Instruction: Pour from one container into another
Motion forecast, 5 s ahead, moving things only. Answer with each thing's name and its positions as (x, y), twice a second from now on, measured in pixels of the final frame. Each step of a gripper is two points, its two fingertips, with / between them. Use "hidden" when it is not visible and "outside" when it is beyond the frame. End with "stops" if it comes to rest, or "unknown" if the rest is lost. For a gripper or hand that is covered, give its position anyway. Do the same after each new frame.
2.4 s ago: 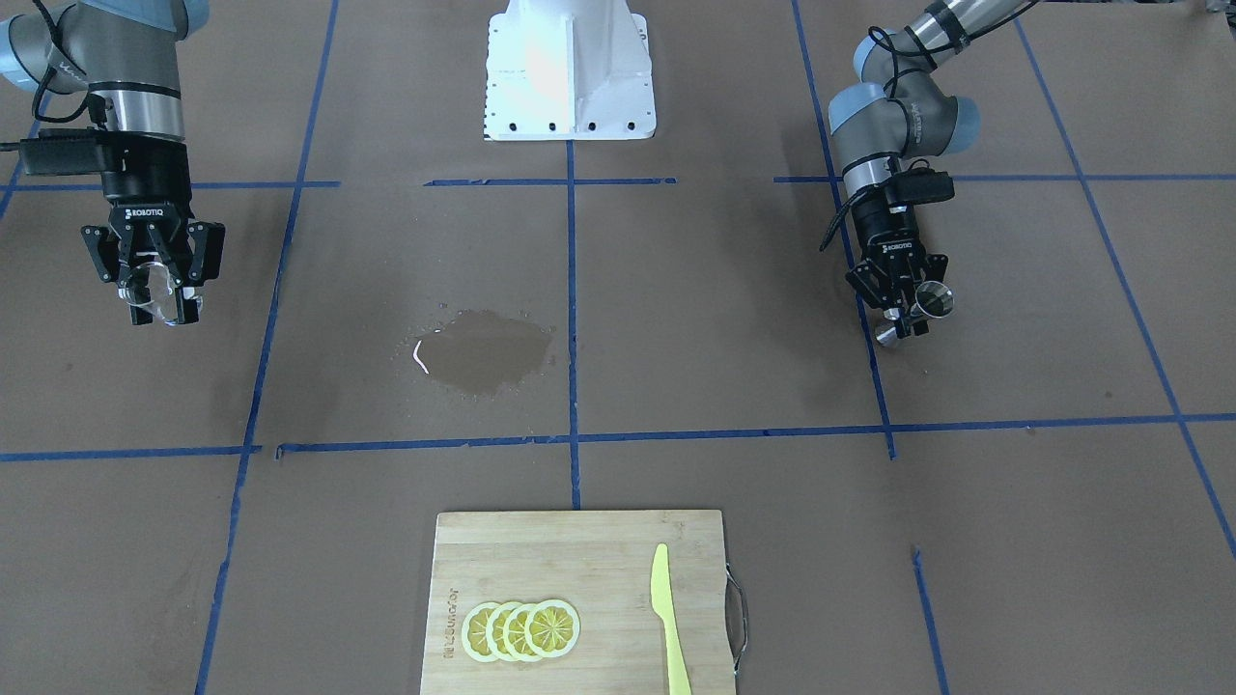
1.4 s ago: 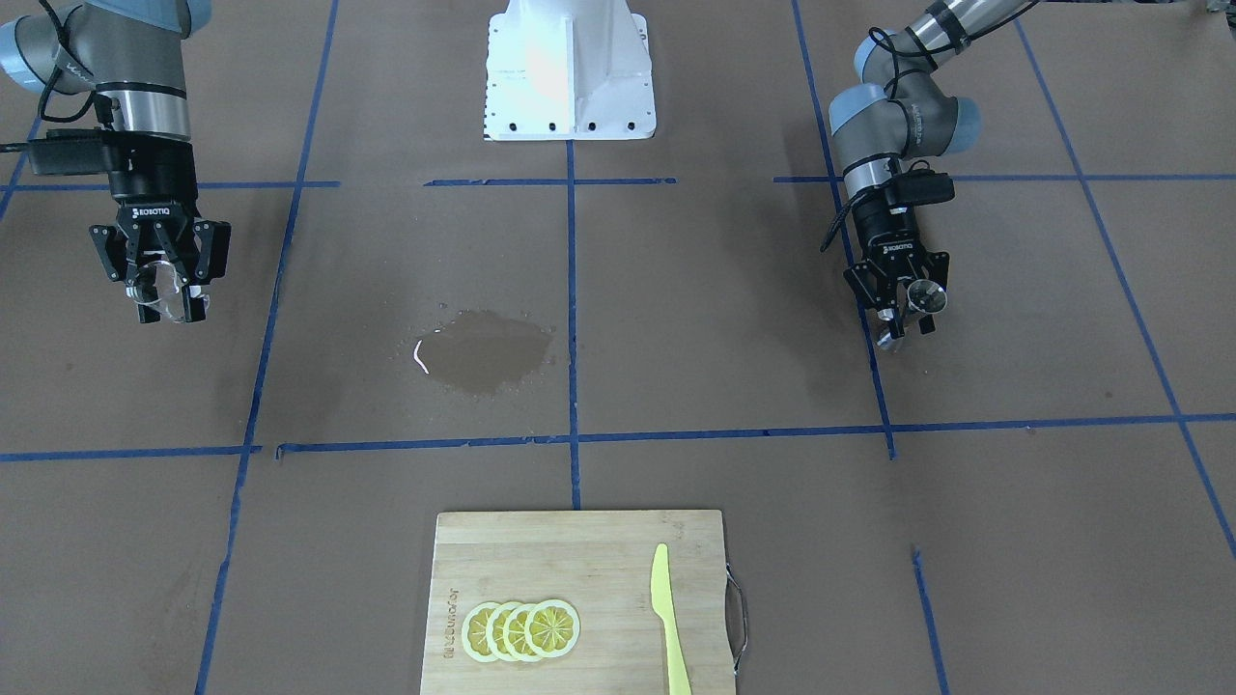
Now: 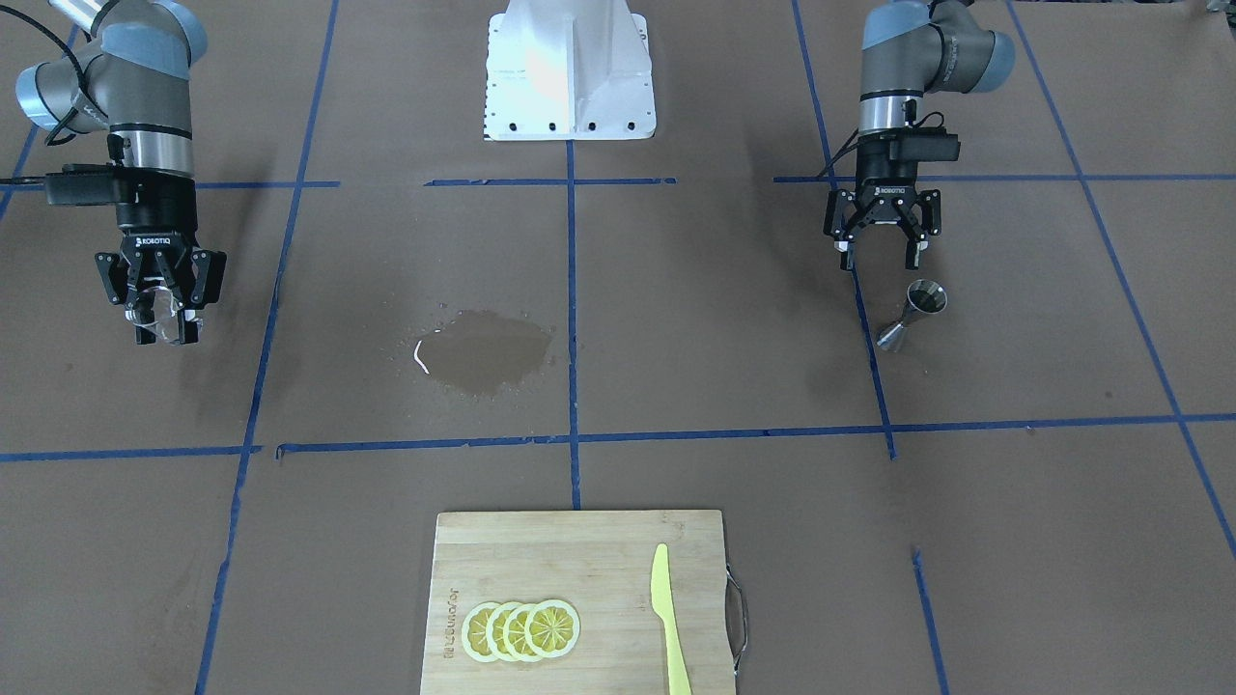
small clear glass cup: (164, 315) (189, 310) (213, 305) stops
robot's left gripper: (910, 271)/(850, 272) (905, 234)/(843, 229) (905, 219)/(842, 212) (905, 218)/(843, 210) (900, 213)/(837, 204) (897, 209)/(834, 199) (893, 207)/(831, 196) (872, 186)/(810, 172) (864, 165)/(801, 147) (923, 174)/(854, 151) (1048, 219)/(969, 191)
robot's right gripper: (190, 344)/(152, 344) (194, 347)/(158, 347) (237, 327)/(201, 330) (248, 325)/(211, 327) (267, 311)/(200, 316) (262, 292)/(194, 299) (257, 258)/(189, 269) (252, 207)/(184, 219) (242, 169)/(171, 178) (166, 163)/(87, 177) (41, 182)/outside

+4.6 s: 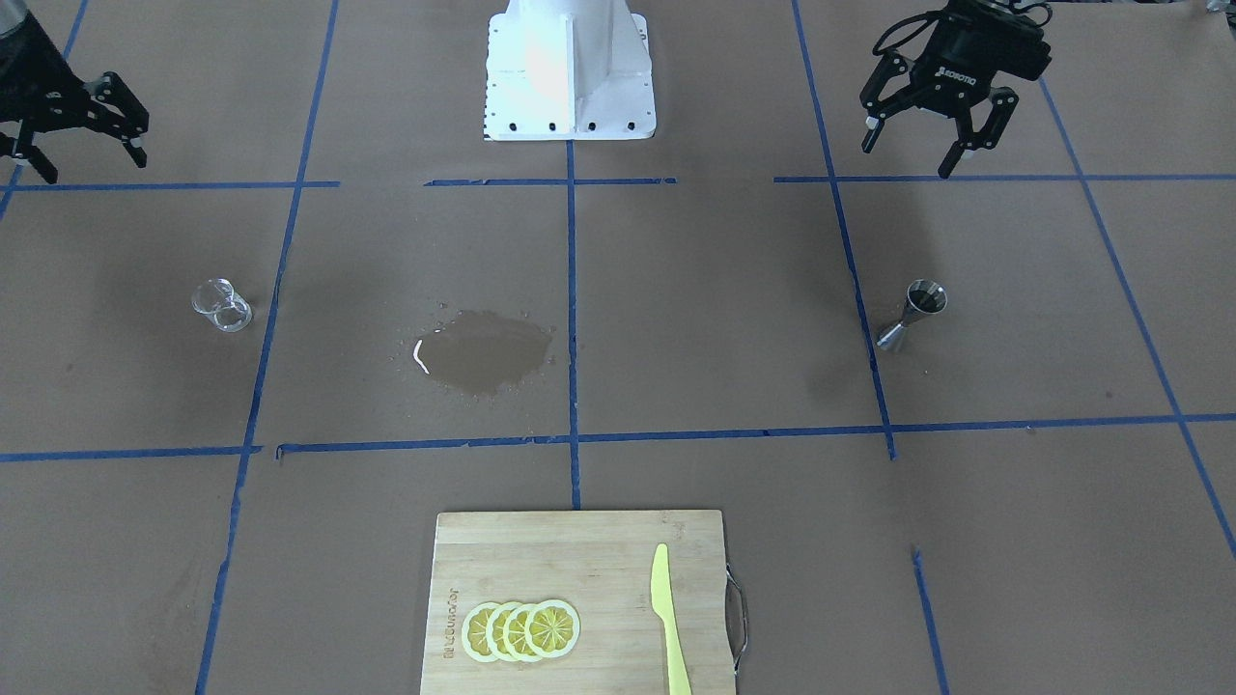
robot's left gripper: (938, 177)/(868, 153) (1080, 234)/(998, 206) outside/(1155, 263) outside outside outside outside outside stops
robot's right gripper: (145, 164)/(64, 179) (18, 188)/outside outside outside outside outside outside outside outside outside outside

